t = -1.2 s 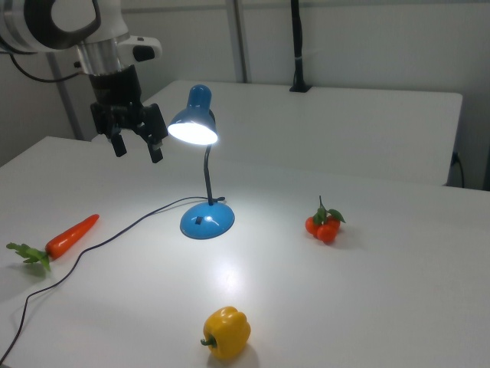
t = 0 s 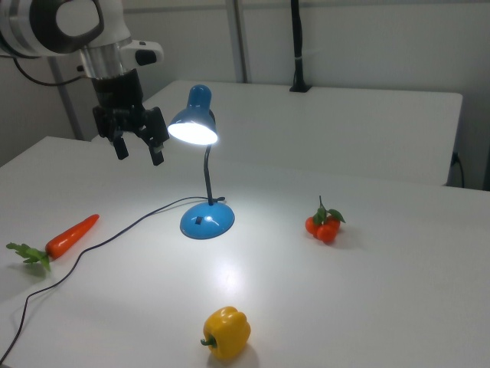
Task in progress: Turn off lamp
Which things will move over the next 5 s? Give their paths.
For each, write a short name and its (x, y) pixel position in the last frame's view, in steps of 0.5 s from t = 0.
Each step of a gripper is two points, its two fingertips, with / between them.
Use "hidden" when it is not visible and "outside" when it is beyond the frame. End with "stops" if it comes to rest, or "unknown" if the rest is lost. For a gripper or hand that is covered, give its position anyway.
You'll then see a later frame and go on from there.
black two-finger robot gripper: (124, 158)/(158, 163) (140, 165)/(162, 169) (155, 172)/(166, 174) (171, 186)/(174, 187) (184, 206)/(187, 206) (193, 216)/(196, 217) (195, 221)/(198, 221) (195, 226)/(198, 226) (193, 231)/(196, 232) (184, 234)/(187, 235) (168, 222)/(172, 222)

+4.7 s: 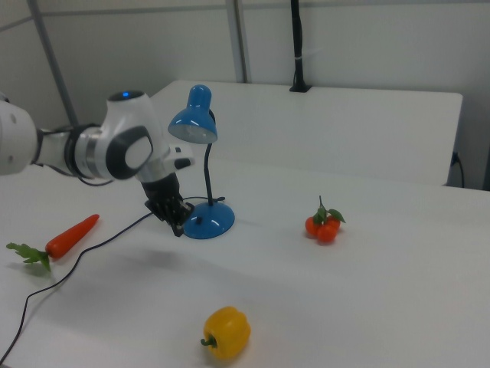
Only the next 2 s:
black two-finger robot gripper: (177, 235)/(180, 235) (161, 210)/(164, 211) (145, 185)/(149, 186) (131, 167)/(142, 169) (120, 161)/(152, 165)

